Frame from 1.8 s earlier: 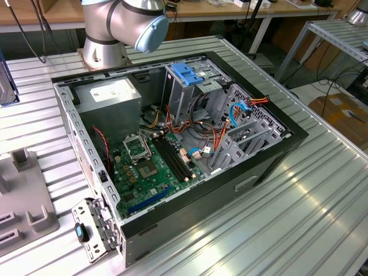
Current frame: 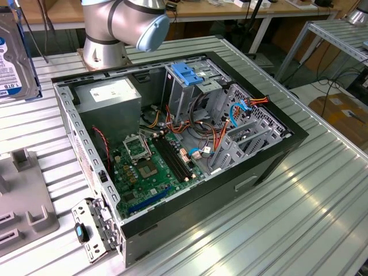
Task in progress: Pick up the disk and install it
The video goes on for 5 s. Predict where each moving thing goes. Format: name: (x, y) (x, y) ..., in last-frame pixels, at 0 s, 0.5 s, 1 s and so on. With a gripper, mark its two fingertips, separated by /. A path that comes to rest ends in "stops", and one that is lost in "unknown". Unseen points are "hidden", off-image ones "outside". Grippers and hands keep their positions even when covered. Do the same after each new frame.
hard disk in blue caddy: (7, 56) (10, 54) (13, 52) (14, 52) (18, 51) (28, 50) (41, 48) (55, 47) (69, 46) (84, 45) (100, 43)
gripper: outside outside outside outside/(0, 35) (4, 26)/(7, 35) (19, 25)/(23, 33) (36, 23)/(40, 31) (52, 22)/(57, 30) (67, 21)/(72, 29) (85, 19)/(91, 27) (103, 18)/(108, 25)

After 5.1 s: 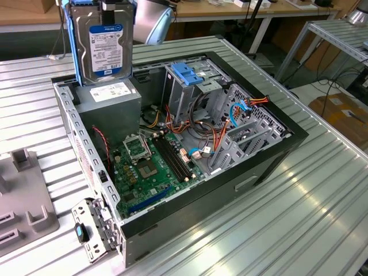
hard disk in blue caddy: (103, 43) (116, 41) (125, 40) (133, 39) (142, 38) (146, 38) (148, 38) (149, 38) (151, 37) (154, 37) (156, 37)
gripper: (106, 18)/(112, 25) (119, 17)/(125, 24) (127, 16)/(134, 23) (137, 16)/(144, 22) (144, 15)/(150, 21) (150, 15)/(157, 21) (150, 15)/(157, 21) (150, 15)/(157, 21) (152, 15)/(159, 21) (156, 14)/(163, 20) (157, 14)/(164, 20)

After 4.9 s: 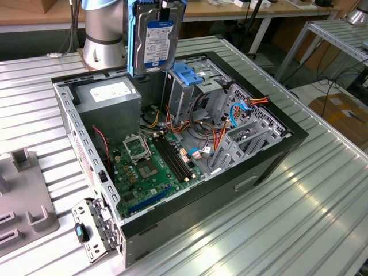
hard disk in blue caddy: (156, 37) (157, 37) (158, 36) (163, 36) (171, 35) (180, 34) (188, 33) (195, 33) (199, 33) stops
gripper: (157, 14)/(164, 20) (159, 14)/(166, 20) (159, 14)/(166, 20) (162, 14)/(168, 20) (170, 13)/(176, 19) (181, 13)/(188, 18) (191, 12)/(198, 17) (201, 11)/(208, 17) stops

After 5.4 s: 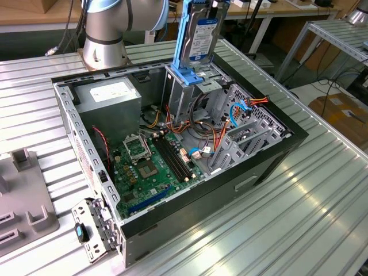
hard disk in blue caddy: (200, 33) (206, 39) (211, 44) (217, 49) (223, 55) (230, 61) (238, 69) (247, 78) (254, 85) (260, 90) (263, 91)
gripper: (204, 12)/(211, 17) (207, 14)/(214, 20) (212, 18)/(219, 24) (220, 25)/(228, 31) (229, 32)/(237, 38) (239, 40)/(248, 47) (248, 47)/(258, 55) (256, 54)/(266, 61) (264, 60)/(274, 68) (272, 66)/(282, 74) (272, 66)/(283, 74)

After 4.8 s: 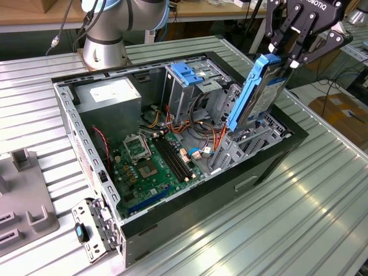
hard disk in blue caddy: (262, 92) (264, 89) (266, 86) (267, 82) (268, 80) (268, 79) (264, 80) (259, 79) (252, 74) (246, 68) (242, 64)
gripper: (272, 66)/(283, 75) (274, 64)/(285, 72) (276, 59)/(287, 68) (278, 55)/(290, 64) (280, 53)/(291, 62) (279, 53)/(290, 61) (274, 55)/(285, 64) (269, 54)/(279, 63) (259, 49)/(269, 57) (251, 44)/(260, 51) (251, 40)/(261, 48)

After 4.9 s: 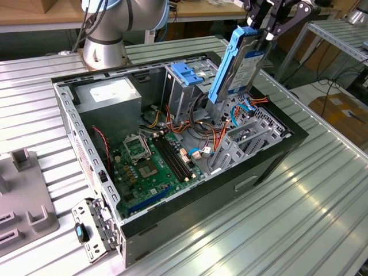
hard disk in blue caddy: (241, 64) (245, 65) (249, 66) (255, 71) (262, 77) (268, 83) (274, 89) (279, 93) (279, 96) (278, 98) (277, 100)
gripper: (251, 41)/(260, 49) (255, 38)/(264, 46) (260, 42)/(270, 50) (266, 46)/(276, 54) (274, 52)/(285, 61) (281, 57)/(292, 66) (287, 62)/(299, 71) (294, 67)/(306, 76) (294, 69)/(306, 78) (290, 75)/(301, 84) (290, 75)/(301, 84)

